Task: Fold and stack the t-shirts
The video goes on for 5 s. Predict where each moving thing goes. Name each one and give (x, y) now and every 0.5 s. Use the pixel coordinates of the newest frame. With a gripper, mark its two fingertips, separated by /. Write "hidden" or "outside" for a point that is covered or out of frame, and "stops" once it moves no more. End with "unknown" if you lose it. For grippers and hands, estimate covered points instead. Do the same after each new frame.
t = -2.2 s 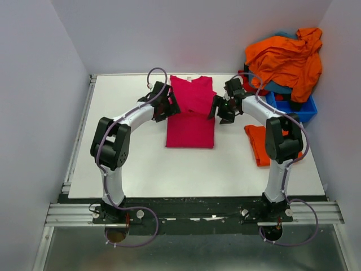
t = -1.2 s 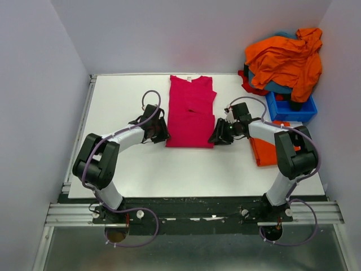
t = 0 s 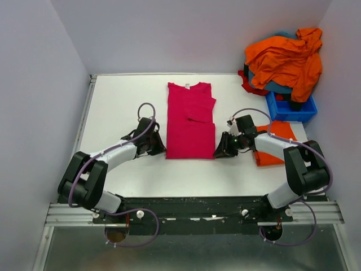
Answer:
magenta t-shirt: (191, 123) (191, 123) (191, 123) (191, 123) (191, 125) (191, 121) (191, 116) (192, 112) (192, 112) (192, 112) (193, 124)
robot's left gripper: (165, 150)/(166, 150) (164, 155)/(169, 154) (165, 156)/(169, 155) (169, 155)/(170, 155) (170, 157)/(170, 157) (168, 135)/(168, 135) (168, 100)/(168, 100) (160, 96)/(172, 90) (164, 107)/(173, 102) (169, 107)/(176, 104) (170, 114)/(172, 113)
robot's right gripper: (213, 155)/(216, 156) (214, 157)/(218, 159) (212, 159)/(212, 159) (212, 159)/(212, 159) (217, 158)/(217, 158) (218, 137)/(218, 137) (213, 100)/(213, 100) (209, 99)/(219, 105) (207, 99)/(216, 101) (210, 106)/(219, 108) (210, 117)/(210, 117)

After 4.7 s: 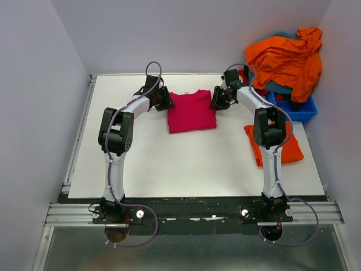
magenta t-shirt: (192, 112) (194, 136) (197, 158) (197, 158) (197, 158) (197, 158) (199, 155) (201, 152) (202, 151) (202, 149) (221, 143)
robot's left gripper: (170, 108)/(175, 106) (171, 126)/(172, 126) (168, 153)/(178, 150) (168, 136)/(177, 135) (172, 139)/(176, 139) (175, 137)/(175, 137) (176, 131)/(176, 131) (176, 130)/(185, 129) (179, 133)/(183, 132) (186, 130)/(186, 130) (192, 128)/(192, 128)
robot's right gripper: (209, 109)/(214, 110) (212, 131)/(212, 131) (218, 157)/(224, 159) (220, 140)/(227, 141) (219, 141)/(219, 141) (219, 140)/(219, 140) (222, 135)/(222, 135) (219, 131)/(233, 134) (220, 135)/(229, 138) (224, 134)/(224, 134) (233, 122)/(233, 122)

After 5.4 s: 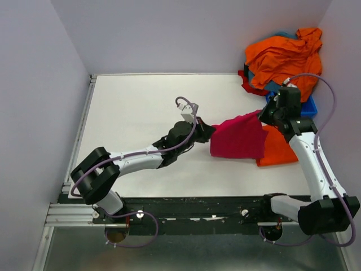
magenta t-shirt: (240, 137) (264, 141) (274, 142) (264, 136) (229, 127) (206, 141) (192, 149) (194, 147) stops
robot's left gripper: (215, 128)/(215, 128) (248, 141)/(248, 141) (268, 153)/(268, 153) (248, 137)/(248, 137) (199, 119)/(199, 119) (167, 134)/(167, 134) (169, 134)/(169, 134) (176, 123)/(180, 122) (170, 117)/(178, 115) (175, 128)/(181, 126) (173, 128)/(181, 126)
robot's right gripper: (260, 114)/(260, 114) (292, 119)/(292, 119) (304, 124)/(304, 124) (288, 114)/(288, 114) (228, 102)/(228, 102) (208, 124)/(208, 124) (212, 128)/(212, 128) (216, 124)/(221, 126) (219, 123)/(228, 127) (216, 128)/(223, 131) (215, 126)/(222, 129)

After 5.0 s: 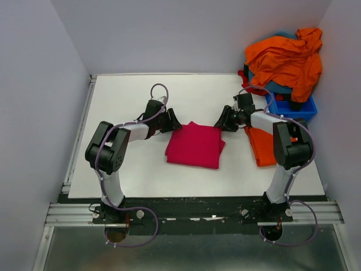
robot's left gripper: (174, 128)/(181, 126) (170, 128)/(178, 126) (182, 127)/(186, 126) (182, 128)/(182, 128) (176, 130)/(184, 128) (179, 112)/(186, 111) (185, 123)/(191, 123) (191, 125)/(196, 125) (195, 127)/(199, 126) (194, 124)/(194, 124) (190, 120)/(190, 120)
robot's right gripper: (215, 127)/(222, 129) (215, 126)/(222, 129) (214, 130)/(221, 133) (218, 129)/(218, 129) (217, 131)/(229, 134) (218, 123)/(227, 125) (218, 133)/(218, 133) (221, 140)/(221, 140) (221, 140)/(221, 140) (222, 138)/(222, 138) (220, 132)/(222, 132)

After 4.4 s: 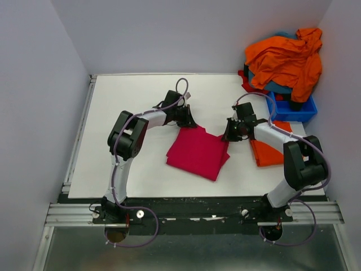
magenta t-shirt: (198, 152) (198, 150) (198, 148) (199, 147) (200, 146) stops
robot's left gripper: (196, 126)/(196, 126) (190, 120)/(190, 120) (190, 120)/(190, 120) (189, 120)/(189, 120) (187, 119)/(187, 119) (186, 120)/(186, 120) (174, 116)/(182, 114) (171, 127)/(179, 124) (177, 124)/(185, 121) (182, 123)/(188, 122) (186, 125)/(186, 125)
robot's right gripper: (222, 140)/(222, 140) (220, 131)/(223, 132) (218, 132)/(224, 133) (221, 133)/(222, 133) (226, 131)/(226, 131) (228, 130)/(228, 130) (222, 127)/(234, 130) (223, 131)/(228, 132) (225, 130)/(226, 130) (224, 130)/(225, 130) (224, 127)/(224, 127)

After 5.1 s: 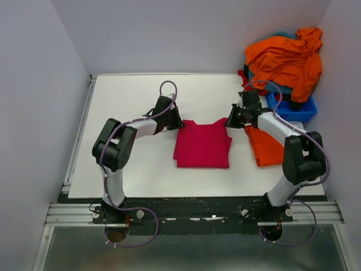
magenta t-shirt: (203, 145) (235, 142) (267, 141) (266, 140) (240, 130) (203, 128) (188, 148) (188, 153) (191, 153) stops
robot's left gripper: (185, 126)/(185, 126) (202, 122)/(202, 122) (243, 134)/(243, 134) (254, 136)/(254, 136) (220, 111)/(220, 111) (164, 102)/(164, 102) (171, 128)/(171, 128) (189, 124)/(189, 124) (180, 116)/(195, 116) (179, 156)/(193, 156) (182, 164)/(196, 164)
robot's right gripper: (225, 125)/(225, 125) (244, 119)/(244, 119) (291, 114)/(291, 114) (291, 124)/(291, 124) (254, 109)/(254, 109) (203, 104)/(203, 104) (209, 141)/(209, 141) (221, 157)/(224, 158) (220, 131)/(228, 132) (202, 123)/(209, 123) (197, 127)/(200, 127)

